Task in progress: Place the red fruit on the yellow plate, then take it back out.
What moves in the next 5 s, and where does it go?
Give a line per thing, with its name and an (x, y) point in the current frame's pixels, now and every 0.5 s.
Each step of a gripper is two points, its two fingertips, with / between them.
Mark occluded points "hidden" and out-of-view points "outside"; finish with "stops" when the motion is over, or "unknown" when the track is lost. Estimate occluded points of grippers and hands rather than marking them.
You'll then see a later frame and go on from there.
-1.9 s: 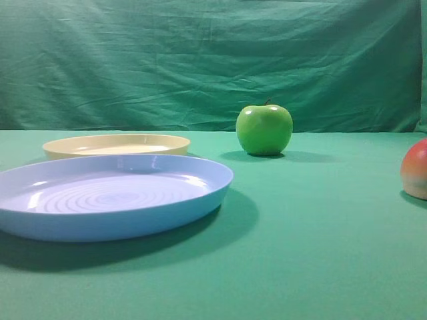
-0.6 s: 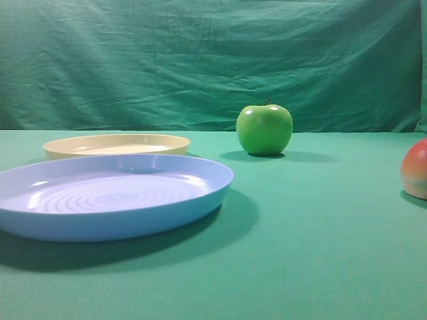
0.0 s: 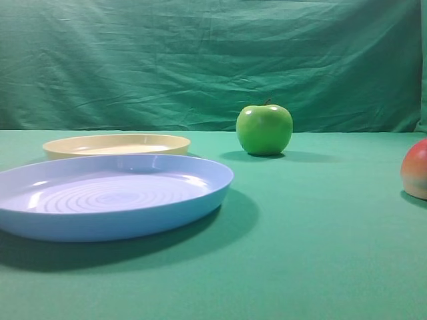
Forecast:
red fruit: (426, 169) (426, 169) (426, 169) (426, 169) (426, 169) (426, 169) (425, 165) (340, 91) (216, 36) (151, 82) (124, 135)
black robot gripper: outside outside outside outside (420, 105)/(426, 103) (411, 150)/(426, 148) (413, 183)/(426, 173) (326, 110)/(350, 95) (197, 49)/(231, 35) (135, 94)/(168, 80) (105, 149)/(149, 139)

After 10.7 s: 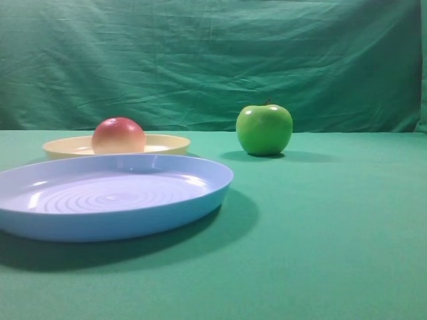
red fruit: (119, 137) (119, 137) (119, 137) (119, 137) (119, 137) (119, 137) (119, 129) (121, 116) (148, 105) (233, 99) (317, 92)
black robot gripper: outside outside outside outside outside (82, 111)/(143, 112) (88, 111)/(142, 109) (100, 111)/(140, 104) (134, 109)/(166, 98) (216, 103)/(250, 92) (298, 98)/(334, 86)

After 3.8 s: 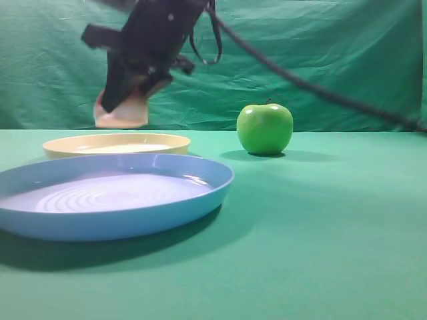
red fruit: (121, 107) (206, 101) (290, 94) (374, 88) (402, 134) (415, 160) (418, 167) stops
black robot gripper: (107, 111)/(139, 100) (190, 105)/(223, 94) (272, 100)/(307, 88) (354, 94)/(392, 82) (385, 143)/(416, 131) (384, 150)/(426, 145) (366, 105)/(426, 104) outside outside outside outside

